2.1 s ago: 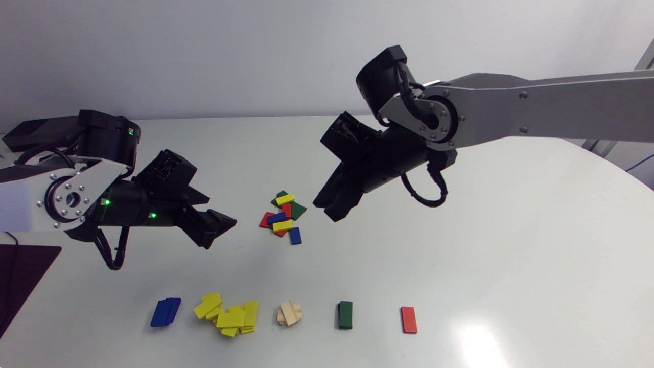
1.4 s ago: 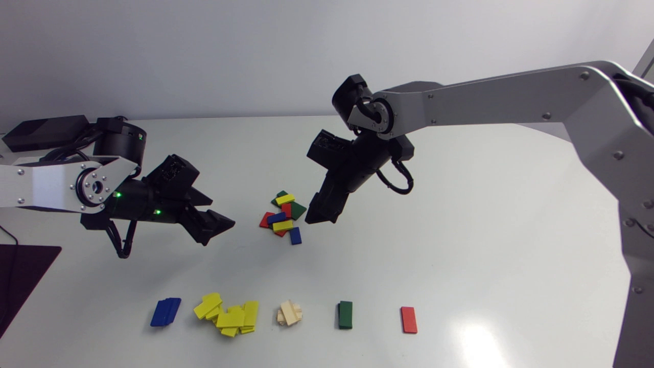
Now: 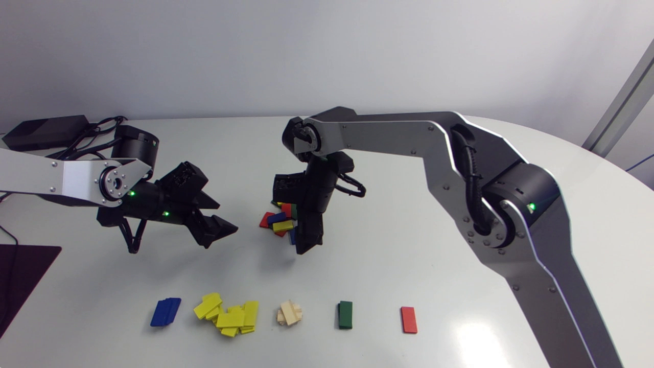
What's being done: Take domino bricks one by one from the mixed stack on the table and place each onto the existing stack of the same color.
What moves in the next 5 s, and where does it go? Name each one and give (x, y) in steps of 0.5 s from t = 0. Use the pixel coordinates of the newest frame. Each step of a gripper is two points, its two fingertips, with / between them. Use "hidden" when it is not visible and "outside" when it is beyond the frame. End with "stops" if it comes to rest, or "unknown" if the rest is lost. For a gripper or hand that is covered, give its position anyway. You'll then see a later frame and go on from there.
robot's left gripper: (219, 210)/(238, 235) (220, 211)/(238, 237) (220, 212)/(238, 237) (220, 213)/(237, 239) (219, 213)/(236, 239) (216, 212)/(233, 238) (177, 182)/(201, 206) (136, 199)/(166, 218) (127, 207)/(159, 226) (139, 213)/(170, 234) (154, 212)/(182, 237)
robot's right gripper: (300, 258)/(301, 229) (302, 259)/(302, 228) (297, 258)/(297, 227) (299, 256)/(298, 225) (299, 249)/(298, 233) (300, 251)/(299, 235) (263, 249)/(264, 230) (221, 278)/(223, 257) (201, 296)/(204, 273) (230, 277)/(234, 259) (236, 272)/(242, 242)

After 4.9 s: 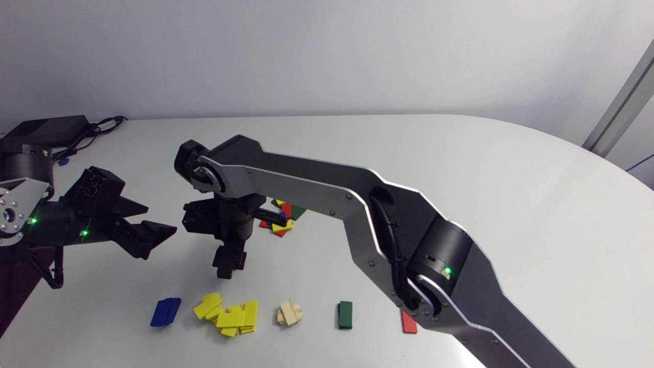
blue domino brick: hidden (236, 262) (236, 262) hidden (236, 262) (236, 262) hidden hidden hidden hidden (148, 314)
robot's left gripper: (150, 212)/(179, 236) (174, 218)/(196, 245) (203, 221)/(230, 247) (209, 259)/(237, 281) (223, 251)/(252, 272) (221, 256)/(250, 274) (220, 256)/(246, 272) (228, 258)/(242, 267) (184, 222)/(194, 238) (157, 296)/(159, 320) (151, 310)/(151, 335)
robot's right gripper: (235, 270)/(241, 246) (257, 259)/(267, 223) (293, 238)/(305, 200) (301, 247)/(314, 207) (311, 248)/(325, 208) (313, 249)/(326, 208) (316, 252)/(329, 212) (317, 251)/(331, 211) (319, 252)/(333, 212) (314, 257)/(328, 215) (312, 262)/(326, 220)

